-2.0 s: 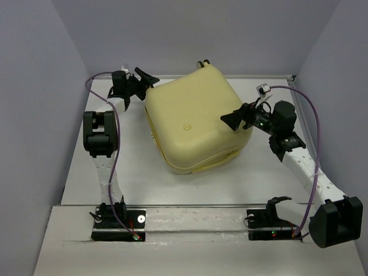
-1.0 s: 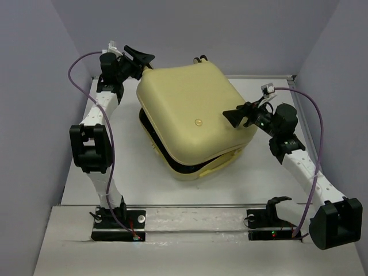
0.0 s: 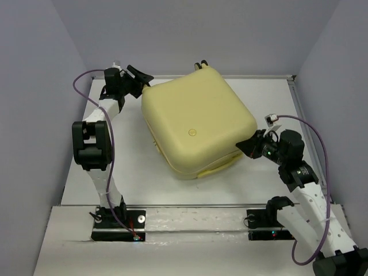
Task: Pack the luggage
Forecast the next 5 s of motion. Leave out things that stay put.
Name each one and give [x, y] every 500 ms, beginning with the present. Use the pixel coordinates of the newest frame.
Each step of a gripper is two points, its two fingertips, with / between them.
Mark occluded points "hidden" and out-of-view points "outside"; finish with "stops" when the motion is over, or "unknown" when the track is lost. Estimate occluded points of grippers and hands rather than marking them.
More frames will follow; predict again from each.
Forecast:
yellow hard-shell suitcase: [197, 122] [197, 121] [195, 117] [190, 107] stops
robot's left gripper: [147, 86]/[152, 77] [118, 78]/[128, 66] [152, 143]/[156, 141] [159, 157]/[162, 156] [163, 154]/[166, 153] [164, 154]/[166, 153] [163, 153]/[166, 152] [163, 152]/[166, 151] [162, 153]/[165, 152] [162, 151]/[165, 150] [164, 147]/[167, 146]
robot's right gripper: [236, 143]/[237, 143] [233, 147]/[237, 147] [229, 143]/[232, 143] [228, 135]/[231, 135] [229, 136]/[233, 136] [226, 135]/[228, 134] [233, 134]/[233, 134] [227, 137]/[235, 136] [225, 136]/[231, 135] [225, 135]/[227, 134] [213, 145]/[213, 145]

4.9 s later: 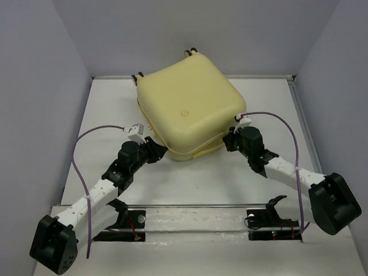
yellow hard-shell suitcase: [190, 106] [198, 105] [206, 114] [207, 129] [208, 131] [208, 131] [187, 118] [175, 122] [178, 114] [173, 109] [176, 107]
robot's left gripper: [163, 148]/[166, 147] [168, 144]/[170, 144] [144, 121]/[161, 117] [155, 99]/[168, 91] [157, 98]/[170, 90] [158, 95]/[166, 89] [136, 98]/[140, 90] [110, 120]/[113, 111] [115, 126]/[118, 118] [129, 127]/[134, 120] [166, 143]/[166, 143]
robot's right gripper: [221, 138]/[221, 138] [181, 161]/[181, 161] [179, 169]/[179, 169] [193, 192]/[193, 192] [194, 192]/[194, 192] [194, 191]/[194, 191] [203, 173]/[203, 173] [198, 169]/[198, 169] [212, 138]/[212, 138] [194, 160]/[194, 160] [202, 154]/[202, 154]

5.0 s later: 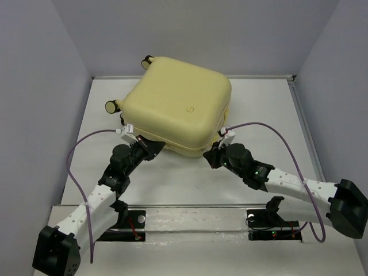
robot's left gripper: [164, 142]/[164, 142] [180, 151]/[180, 151] [190, 146]/[190, 146] [188, 142]/[188, 142] [187, 144]/[187, 144] [188, 146]/[188, 146] [192, 145]/[192, 145] [176, 140]/[187, 138] [114, 116]/[125, 106] [117, 106]/[124, 94] [120, 103]/[124, 90]
robot's right gripper: [202, 154]/[202, 154] [196, 167]/[196, 167] [165, 172]/[165, 172] [209, 151]/[216, 149] [209, 149]/[215, 146] [210, 148]/[210, 148] [198, 154]/[198, 154] [187, 154]/[187, 154] [187, 156]/[187, 156] stops

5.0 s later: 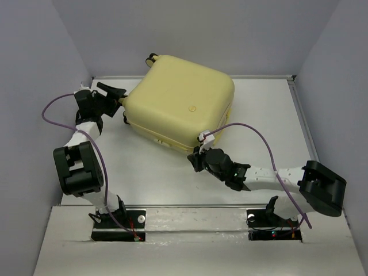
yellow hard-shell suitcase: [179, 105] [179, 105] [181, 107] [190, 112] [203, 117] [206, 111] [210, 106] [213, 103] stops
robot's left gripper: [120, 103]/[124, 90] [122, 97]/[123, 90] [121, 102]/[122, 94] [136, 124]/[139, 117] [149, 141]/[153, 136] [184, 147]/[193, 146] [196, 147]/[205, 148] [202, 141]/[216, 144] [137, 107]/[156, 107] [148, 107]/[165, 113] [149, 103]/[165, 110]
robot's right gripper: [186, 157]/[186, 157] [186, 157]/[186, 157] [183, 154]/[183, 154] [185, 157]/[185, 157] [180, 163]/[180, 163] [199, 160]/[199, 160] [191, 165]/[191, 165] [187, 164]/[187, 164] [199, 170]/[208, 163] [201, 174]/[212, 165] [200, 176]/[212, 166]

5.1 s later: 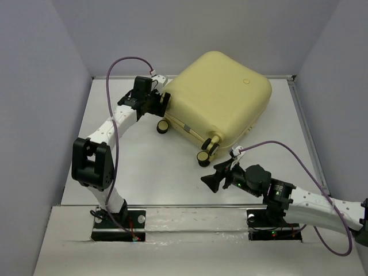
yellow hard-shell suitcase: [214, 105] [216, 104] [211, 102] [188, 100] [191, 101] [190, 100] [188, 102] [186, 102] stops
robot's left gripper: [150, 104]/[165, 110] [155, 106]/[165, 110] [158, 122]/[168, 124] [152, 135]/[162, 135] [157, 137]/[167, 136] [158, 136]/[167, 135] [153, 136]/[162, 134] stops
robot's right gripper: [201, 176]/[213, 166] [229, 154]/[229, 154] [239, 136]/[239, 136] [225, 126]/[232, 125] [222, 142]/[229, 140] [221, 137]/[227, 135] [225, 138]/[232, 137] [221, 136]/[223, 135] [222, 140]/[223, 140] [222, 134]/[225, 132] [221, 131]/[221, 131]

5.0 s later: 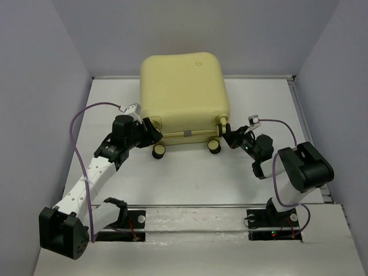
yellow hard-shell suitcase: [185, 101] [193, 102] [195, 103] [193, 101] [194, 108] [194, 108] [194, 106] stops
robot's left gripper: [153, 137]/[162, 135] [169, 138]/[176, 135] [175, 140]/[182, 136] [169, 129]/[174, 123] [178, 146]/[183, 141] [177, 144]/[185, 140] [171, 139]/[179, 133] [158, 137]/[168, 133] [159, 154]/[164, 153] [163, 145]/[169, 144] [168, 143]/[168, 143]
robot's right gripper: [221, 131]/[221, 131] [191, 141]/[191, 141] [164, 148]/[164, 148] [148, 139]/[149, 138] [171, 165]/[183, 158] [167, 148]/[183, 140] [162, 140]/[174, 135] [164, 137]/[174, 133] [165, 139]/[175, 133] [163, 141]/[173, 135] [163, 141]/[173, 135]

